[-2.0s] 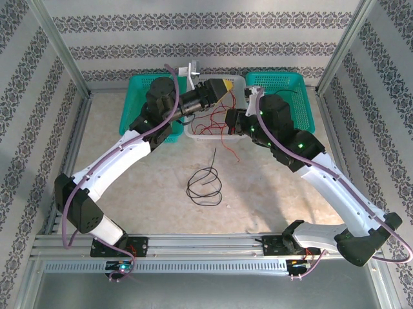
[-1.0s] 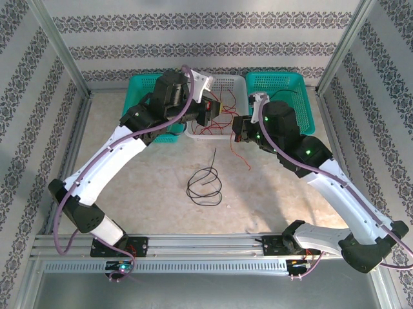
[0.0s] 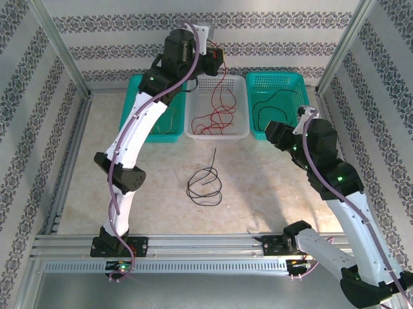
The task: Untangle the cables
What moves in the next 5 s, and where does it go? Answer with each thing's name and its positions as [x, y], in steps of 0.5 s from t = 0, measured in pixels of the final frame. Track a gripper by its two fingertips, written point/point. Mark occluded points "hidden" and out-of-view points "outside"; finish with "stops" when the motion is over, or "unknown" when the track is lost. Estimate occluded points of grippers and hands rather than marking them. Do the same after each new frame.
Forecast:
red cable: [219, 87] [220, 101] [220, 112] stops
long black cable: [205, 185] [205, 185] [205, 185] [205, 185] [205, 185] [205, 185] [205, 185] [207, 183] [212, 153] [214, 132] [215, 127]
robot's left gripper: [220, 53]/[220, 53] [223, 78]/[223, 78] [210, 100]/[228, 100] [207, 92]/[228, 94] [164, 95]/[186, 96] [146, 129]/[166, 125] [146, 129]/[164, 124] [146, 129]/[163, 125] [163, 118]/[173, 115] [199, 122]/[206, 125] [208, 129]/[215, 134]
robot's right gripper: [270, 124]/[282, 128] [267, 129]/[278, 132] [264, 130]/[275, 133] [258, 129]/[269, 132] [215, 158]/[225, 158] [188, 184]/[197, 182] [185, 184]/[192, 183] [190, 184]/[190, 184] [207, 132]/[208, 132] [218, 103]/[218, 103] [222, 95]/[222, 95]

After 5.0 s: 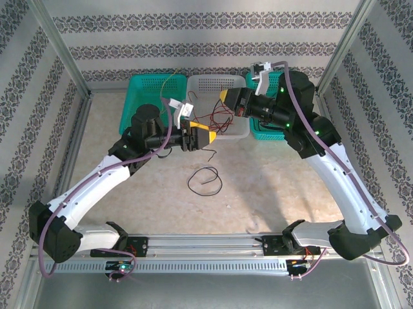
long black cable: [215, 127] [216, 128] [217, 126] [199, 115] [205, 119] [210, 122] [214, 123] [207, 113] [206, 112] [206, 112] [200, 119]
robot's left gripper: [208, 129]/[215, 134] [218, 139]/[218, 139] [217, 129]/[217, 129] [204, 114]/[204, 114] [206, 113]/[206, 113] [204, 112]/[204, 112] [203, 113]/[203, 113] [198, 102]/[198, 102] stops
robot's right gripper: [222, 94]/[222, 94] [223, 94]/[224, 94] [224, 113]/[238, 116] [230, 114]/[246, 120] [214, 98]/[223, 104] [229, 115]/[230, 116] [248, 119]/[257, 119] [236, 125]/[251, 123] [197, 122]/[209, 118] [191, 122]/[201, 119] [191, 118]/[195, 117]

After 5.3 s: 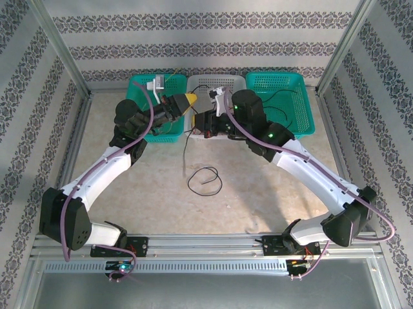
long black cable: [197, 123] [217, 128] [250, 128] [273, 110] [281, 105] [273, 113] stops
black cable: [205, 180] [205, 180] [205, 180] [205, 180] [205, 180] [205, 180] [205, 180] [205, 180] [204, 179] [202, 176] [207, 160]
robot's left gripper: [195, 96]/[195, 96] [184, 99]/[188, 95] [173, 112]/[183, 108] [174, 122]/[185, 118] [171, 124]/[184, 121] [171, 127]/[184, 123] [168, 130]/[182, 126] [167, 131]/[180, 127] [167, 132]/[180, 128] [166, 131]/[179, 127] [175, 130]/[186, 126]
robot's right gripper: [193, 118]/[193, 118] [206, 125]/[206, 125] [253, 108]/[253, 108] [284, 84]/[285, 84] [293, 66]/[301, 71] [256, 99]/[266, 102] [215, 161]/[224, 160] [211, 171]/[217, 170] [210, 171]/[214, 170] [213, 170]/[213, 169] [213, 139]/[214, 139]

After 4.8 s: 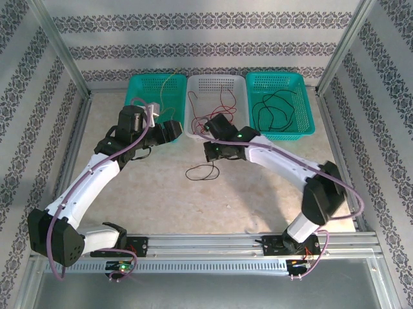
black cable: [204, 170] [210, 145] [218, 132] [219, 128] [214, 119] [207, 109] [201, 102] [200, 101] [195, 104] [184, 113] [191, 118]
robot's left gripper: [168, 132]/[181, 128] [194, 128]/[204, 128] [222, 118]/[229, 124] [231, 129]/[231, 129] [221, 109]/[221, 109] [219, 96]/[219, 96] [215, 92]/[215, 92] [210, 88]/[210, 88] [210, 88]/[210, 88] [183, 80]/[183, 80] [154, 102]/[154, 102]
robot's right gripper: [210, 152]/[210, 152] [223, 119]/[223, 119] [232, 97]/[233, 97] [236, 94]/[236, 94] [240, 105]/[252, 111] [220, 128]/[233, 136] [212, 137]/[222, 143] [210, 137]/[220, 144] [205, 136]/[210, 140] [219, 139]/[219, 139] [246, 127]/[246, 128]

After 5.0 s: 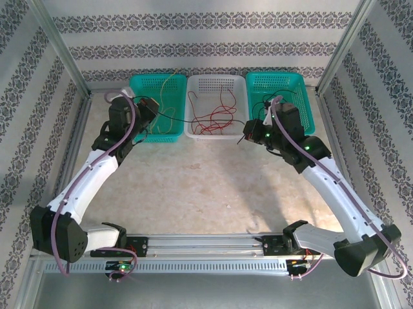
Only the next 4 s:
black cable: [191, 118] [269, 100] [270, 80] [273, 91] [273, 109] [272, 112] stops
robot's left gripper: [154, 103]/[154, 103] [164, 113]/[173, 103] [166, 113]/[176, 105] [167, 117]/[177, 110] [165, 121]/[176, 114] [129, 130]/[152, 124] [112, 151]/[135, 148] [118, 148]/[141, 147] [117, 146]/[139, 145]
robot's right gripper: [246, 127]/[246, 127] [283, 78]/[283, 79] [310, 46]/[311, 46] [302, 67]/[302, 67] [289, 87]/[301, 96] [272, 117]/[291, 126] [279, 150]/[302, 158] [276, 147]/[298, 151] [273, 140]/[295, 143]

